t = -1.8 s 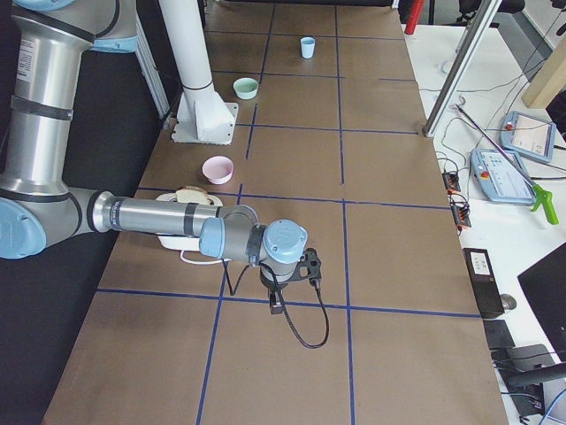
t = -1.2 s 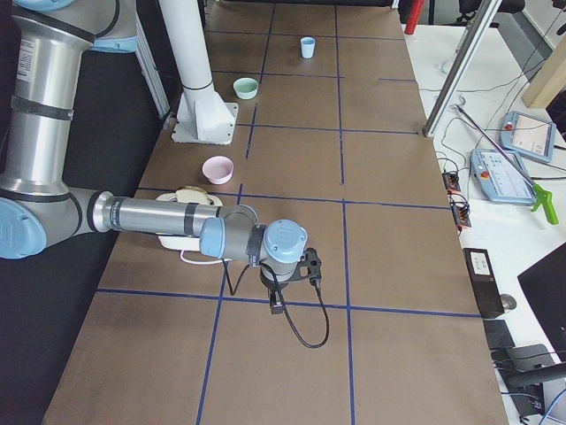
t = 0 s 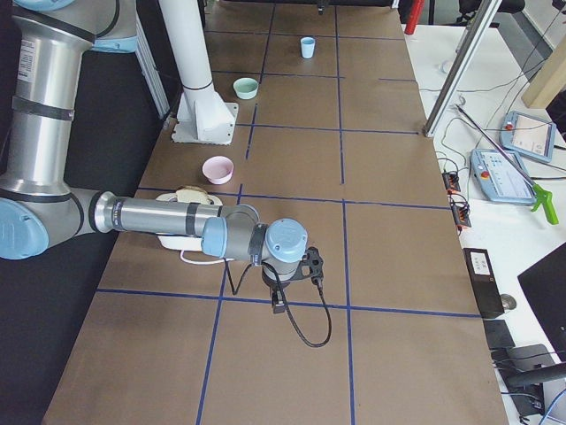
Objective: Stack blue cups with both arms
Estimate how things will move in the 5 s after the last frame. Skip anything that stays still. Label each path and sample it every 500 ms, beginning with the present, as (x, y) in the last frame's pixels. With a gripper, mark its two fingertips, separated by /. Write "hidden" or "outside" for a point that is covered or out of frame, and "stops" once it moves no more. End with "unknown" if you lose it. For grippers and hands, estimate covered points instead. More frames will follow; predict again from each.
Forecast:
light blue cup: (308, 48) (308, 48) (308, 48) (310, 48) (315, 50) (319, 51) (321, 64) (320, 91) (319, 118) stops
robot's left gripper: (328, 5)/(322, 12) (315, 25)/(312, 32) (311, 31)/(309, 38) (308, 35)/(307, 41) (309, 42)/(308, 43) (315, 45)/(315, 45) (326, 55)/(326, 56) (322, 97)/(322, 97) (319, 114)/(319, 115) (319, 106)/(320, 114) (322, 67)/(320, 78)

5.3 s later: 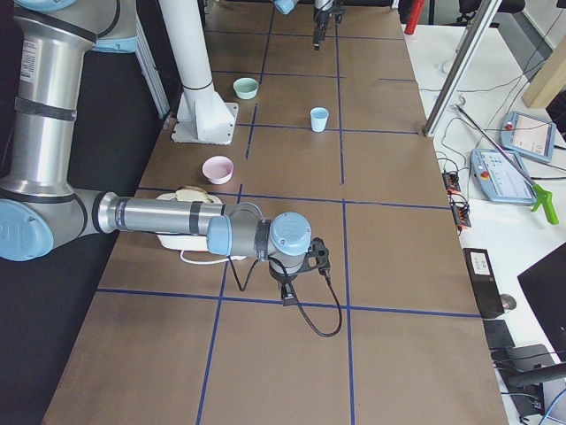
light blue cup: hidden hidden (294, 241) (294, 241) (294, 241) (295, 239) (299, 233) (302, 226) (313, 170) (323, 109) (322, 102)
robot's left gripper: (323, 41)/(318, 51) outside/(312, 2) outside stops
robot's right gripper: (278, 267)/(284, 298) (295, 252)/(303, 281) (309, 235)/(315, 262) (312, 225)/(315, 250) (301, 235)/(304, 259) (294, 240)/(296, 262) (294, 249)/(294, 255) (300, 238)/(300, 239) (320, 171)/(320, 172) (319, 113)/(319, 114) (319, 106)/(318, 106)

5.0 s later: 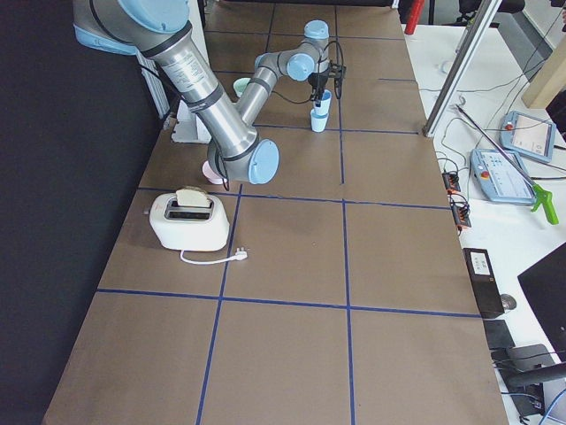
light blue cup: (322, 102) (321, 107) (320, 113) stops
robot's right gripper: (319, 106)/(318, 106) (316, 108)/(316, 108) (316, 108)/(316, 109) (317, 103)/(313, 113) (328, 115)/(326, 131) (338, 174)/(344, 195) (301, 245)/(310, 272) (279, 267)/(285, 297) stops

